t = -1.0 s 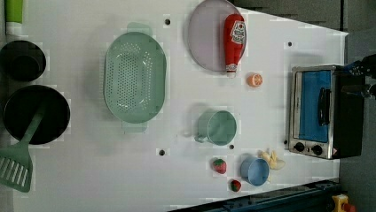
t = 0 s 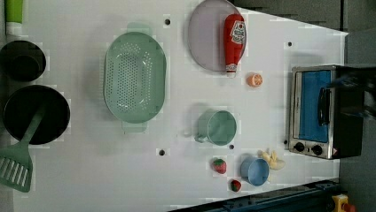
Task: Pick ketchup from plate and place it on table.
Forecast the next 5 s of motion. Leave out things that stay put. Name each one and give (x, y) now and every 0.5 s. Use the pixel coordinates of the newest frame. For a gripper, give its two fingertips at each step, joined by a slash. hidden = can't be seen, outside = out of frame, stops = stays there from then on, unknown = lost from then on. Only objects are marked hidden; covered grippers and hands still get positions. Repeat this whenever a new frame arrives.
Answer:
red ketchup bottle: (234, 43) (234, 43) (234, 43) (234, 43) (234, 41) (234, 40) (236, 39) (260, 41) (284, 42) (328, 58) (294, 95)
black robot gripper: (327, 87)/(342, 112) (263, 78)/(281, 95) (247, 64)/(266, 74) (234, 58)/(251, 65) (229, 53)/(247, 58) (225, 48)/(242, 52) (222, 43)/(240, 46) (245, 45)/(263, 48) (268, 46)/(286, 49) (309, 61)/(327, 62) (280, 94)/(297, 99)

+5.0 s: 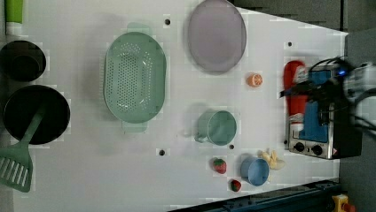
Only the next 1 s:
red ketchup bottle: (295, 94) (274, 105) (253, 117)
black robot gripper: (280, 94)/(298, 98) (271, 97)/(289, 104) (263, 101)/(281, 109)

